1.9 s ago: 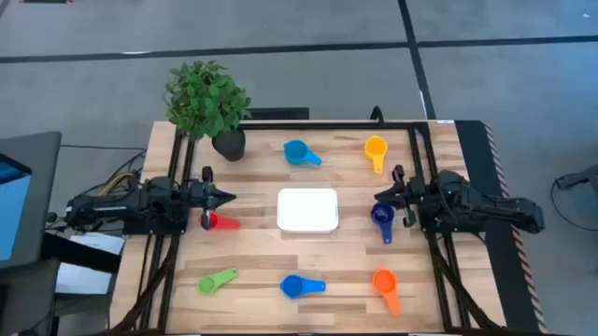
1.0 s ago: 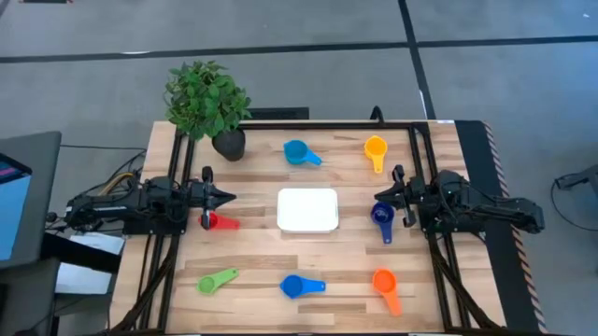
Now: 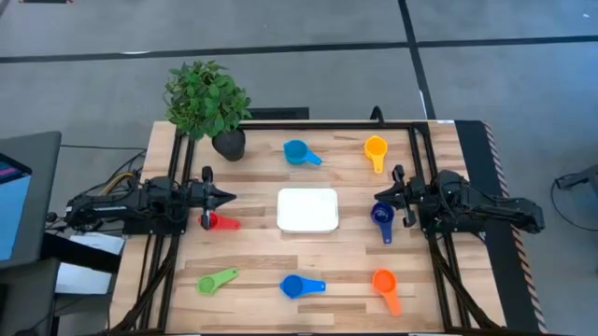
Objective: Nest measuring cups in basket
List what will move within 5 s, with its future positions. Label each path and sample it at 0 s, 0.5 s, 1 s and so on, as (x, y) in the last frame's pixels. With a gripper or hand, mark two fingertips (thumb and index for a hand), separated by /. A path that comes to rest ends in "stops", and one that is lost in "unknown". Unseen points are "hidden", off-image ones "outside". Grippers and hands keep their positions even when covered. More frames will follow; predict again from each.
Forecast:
yellow measuring cup: (376, 151) (376, 151) (376, 151) (376, 151) (376, 151) (376, 151) (376, 151) (371, 152) (363, 149) stops
robot's left gripper: (236, 197)/(236, 197) (235, 188)/(235, 188) (232, 179)/(232, 179) (238, 185)/(238, 185) (254, 188)/(254, 188) (264, 193)/(265, 196) (253, 190)/(255, 194) (244, 183)/(250, 188) stops
robot's right gripper: (375, 198)/(374, 196) (375, 198)/(374, 196) (378, 194)/(377, 192) (374, 170)/(374, 170) (377, 158)/(377, 158) (380, 152)/(388, 151) (387, 152)/(395, 152) (382, 149)/(391, 149) (374, 144)/(381, 144) (367, 146)/(373, 147) (365, 143)/(370, 143)

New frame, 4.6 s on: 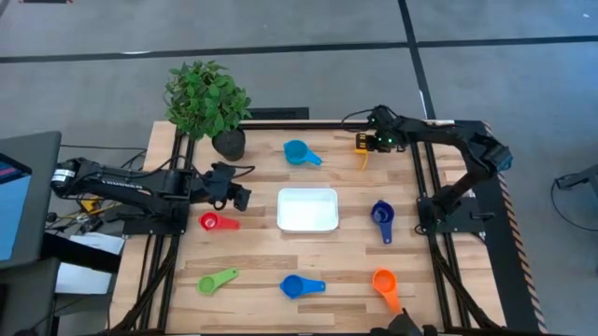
yellow measuring cup: (363, 148) (364, 150) (365, 152) (365, 153) (365, 153) (365, 153) (364, 156) (342, 153) (311, 146) (297, 147) (299, 150)
robot's right gripper: (366, 147)/(372, 147) (365, 140)/(371, 140) (354, 137)/(365, 136) (366, 141)/(378, 140) (370, 143)/(377, 142) (373, 144)/(378, 143) (373, 151)/(374, 151) (346, 140)/(346, 139) (310, 132)/(310, 132) (295, 134)/(295, 134) (296, 139)/(296, 134)

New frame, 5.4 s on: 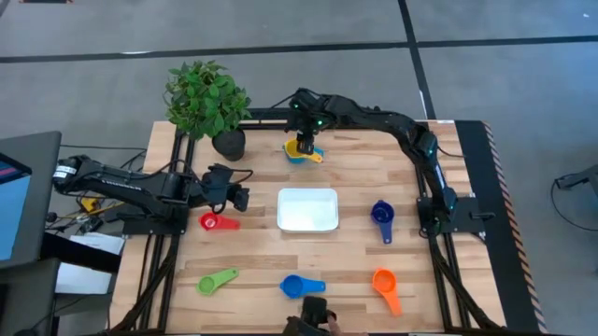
navy measuring cup: (383, 218) (383, 218) (383, 218) (383, 218) (383, 218) (383, 218) (383, 218) (383, 218) (373, 205) (352, 177) (333, 156)
robot's left gripper: (244, 186)/(250, 190) (243, 185)/(249, 188) (243, 183)/(249, 187) (241, 182)/(247, 186) (240, 182)/(247, 185) (247, 182)/(254, 186) (259, 189)/(265, 195) (260, 190)/(265, 195) (261, 194)/(266, 200) (258, 196)/(262, 203) (250, 185)/(255, 191)
robot's right gripper: (298, 138)/(300, 129) (322, 126)/(327, 122) (313, 167)/(314, 163) (316, 160)/(318, 157) (329, 145)/(331, 142) (366, 171)/(374, 166) (382, 198)/(391, 194) (387, 211)/(394, 207) (380, 194)/(380, 194) (358, 166)/(358, 165) (333, 143)/(333, 142)

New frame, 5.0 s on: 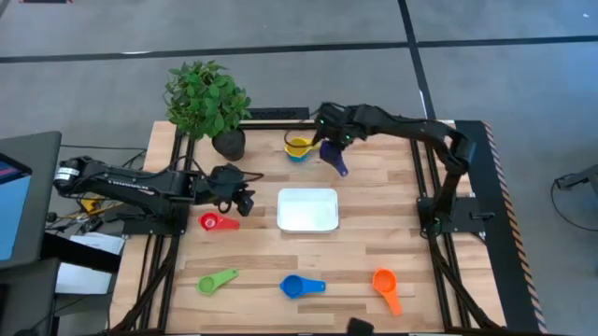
navy measuring cup: (333, 156) (323, 151) (309, 142) (306, 142) (304, 145) (303, 144) (305, 152) stops
human hand: outside (333, 334)/(335, 323) (324, 333)/(325, 321) (318, 332)/(316, 319) (320, 332)/(319, 319) outside outside outside outside outside outside
robot's left gripper: (250, 185)/(255, 191) (246, 182)/(252, 187) (244, 178)/(250, 183) (242, 175)/(249, 181) (242, 176)/(248, 181) (241, 176)/(248, 182) (241, 181)/(247, 186) (239, 188)/(244, 193) (221, 193)/(227, 197) (220, 203)/(225, 208) (245, 199)/(249, 203)
robot's right gripper: (333, 143)/(333, 142) (317, 138)/(317, 138) (304, 134)/(304, 134) (299, 133)/(299, 133) (299, 139)/(298, 138) (305, 130)/(305, 130) (307, 140)/(308, 140) (307, 142)/(312, 135) (304, 145)/(309, 140) (314, 184)/(320, 178) (348, 227)/(354, 222)

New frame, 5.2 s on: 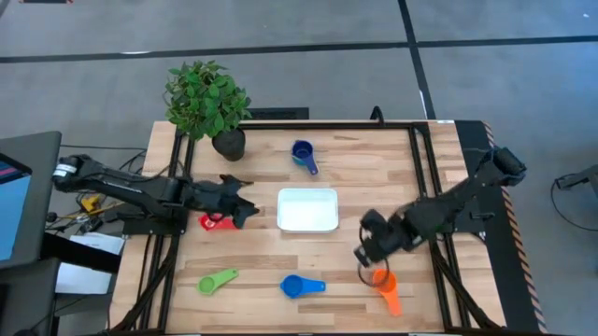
orange measuring cup: (387, 287) (387, 287) (385, 279) (376, 244) (366, 209) (357, 175) (334, 155) (315, 145) (307, 150) stops
robot's left gripper: (256, 205)/(259, 210) (268, 218)/(273, 223) (272, 212)/(276, 216) (273, 200)/(277, 205) (274, 183)/(278, 188) (273, 179)/(277, 184) (272, 175)/(277, 179) (269, 174)/(274, 178) stops
robot's right gripper: (364, 248)/(370, 243) (385, 268)/(395, 259) (389, 271)/(395, 264) (388, 257)/(389, 257) (376, 210)/(376, 210) (359, 161)/(359, 161) (337, 138)/(337, 138) (315, 133)/(315, 133) (305, 137)/(305, 137) (305, 140)/(305, 138) (306, 145)/(307, 137)

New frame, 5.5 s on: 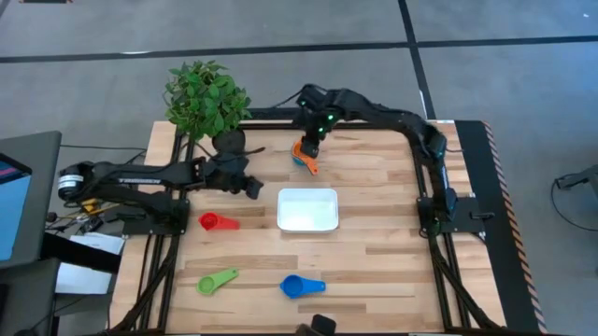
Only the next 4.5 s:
red measuring cup: (217, 222) (217, 222) (217, 222) (217, 222) (217, 222) (217, 222) (233, 214) (256, 204) (287, 193) (312, 193)
robot's left gripper: (259, 182)/(264, 184) (253, 198)/(257, 201) (260, 207)/(265, 210) (239, 220)/(245, 223) (210, 215)/(215, 219) (204, 211)/(208, 216) (224, 212)/(224, 213) (247, 197)/(247, 197) (275, 181)/(275, 181) (305, 176)/(305, 176)
robot's right gripper: (301, 149)/(303, 144) (313, 158)/(316, 154) (340, 175)/(343, 171) (354, 198)/(356, 194) (352, 200)/(354, 196) (352, 190)/(355, 187) (351, 180)/(354, 177) (348, 182)/(350, 178) (343, 178)/(344, 173) (327, 189)/(327, 185)

